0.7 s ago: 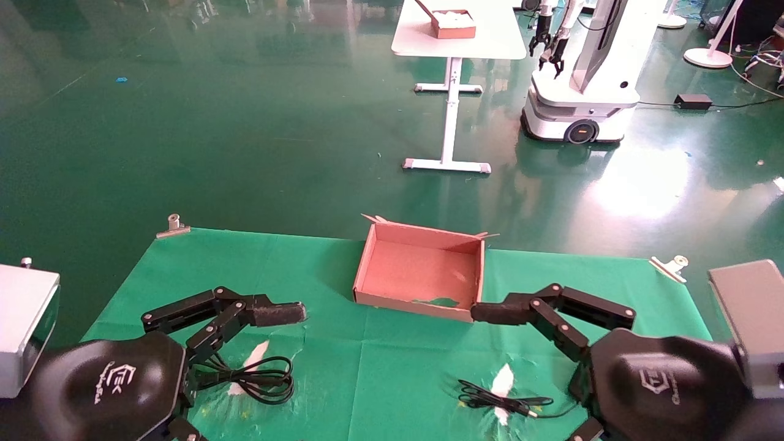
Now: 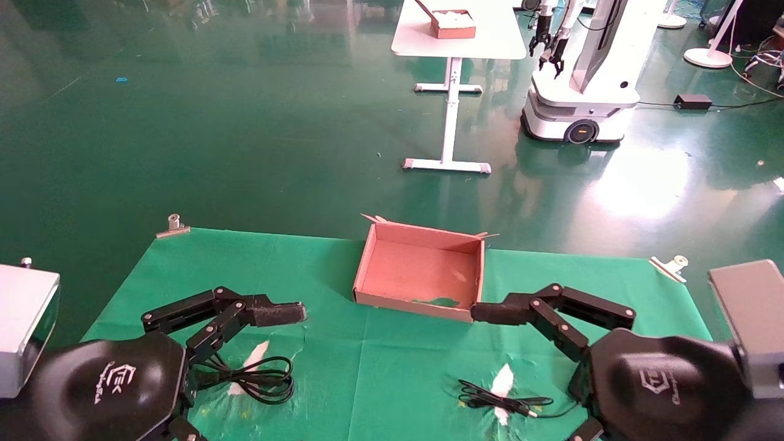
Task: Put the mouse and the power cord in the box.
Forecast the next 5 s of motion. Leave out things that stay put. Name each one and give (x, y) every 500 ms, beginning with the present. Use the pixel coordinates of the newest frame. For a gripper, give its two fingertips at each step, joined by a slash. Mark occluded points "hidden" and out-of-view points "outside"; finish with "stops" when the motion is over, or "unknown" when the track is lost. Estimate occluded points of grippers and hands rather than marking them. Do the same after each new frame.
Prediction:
black wired mouse: (594, 375) (594, 375) (594, 375) (594, 375) (594, 375) (594, 375) (594, 375) (594, 375) (542, 348) (476, 315) (410, 282)
coiled black power cord: (243, 379) (243, 379) (243, 379) (243, 379) (243, 379) (243, 379) (244, 376) (247, 371) (274, 298) (307, 207) (341, 116)
robot's left gripper: (296, 440)/(295, 331) outside/(294, 397) (250, 435)/(265, 374) (239, 392)/(251, 343) (224, 390)/(237, 343) (218, 393)/(233, 347) (223, 388)/(234, 352) (229, 378)/(234, 362) (232, 366)/(234, 359) (301, 243)/(300, 236) (330, 159)/(327, 152)
robot's right gripper: (480, 419)/(487, 315) outside/(519, 359) outside/(536, 377) (530, 416)/(526, 363) (514, 413)/(510, 361) (512, 412)/(508, 365) (509, 404)/(506, 372) (505, 394)/(505, 381) (509, 375)/(509, 371) (516, 239)/(517, 236) (443, 221)/(443, 219)

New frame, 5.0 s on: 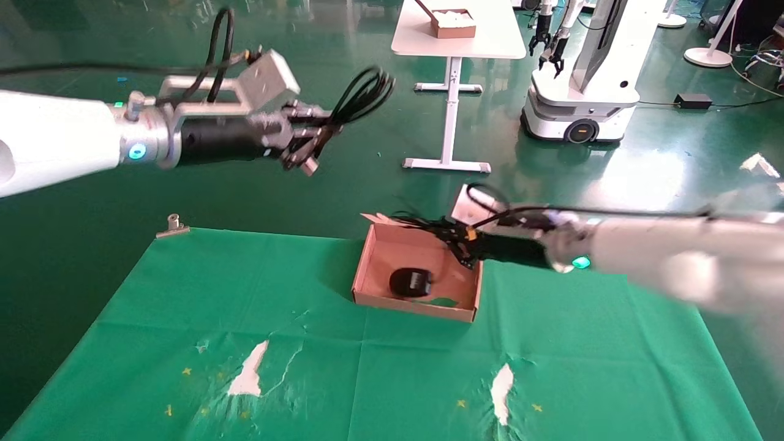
coiled black power cord: (341, 116) (355, 175) (370, 233) (414, 231) (414, 180) (423, 261) stops
robot's left gripper: (330, 159)/(327, 152) (328, 215)/(326, 208) (365, 242)/(364, 236) (395, 239)/(395, 232) (400, 198)/(398, 190) (405, 232)/(399, 215) (405, 270)/(388, 236) (380, 305)/(359, 252) (329, 377)/(317, 293) outside/(290, 337) outside/(292, 333)
robot's right gripper: (443, 221)/(443, 219) (453, 229)/(454, 227) (505, 169)/(512, 158) (550, 109)/(574, 75) (550, 115)/(584, 64) (547, 121)/(585, 69) (536, 145)/(573, 92) (516, 199)/(547, 140) (491, 307)/(509, 230) (477, 440)/(482, 328) (478, 431)/(483, 322)

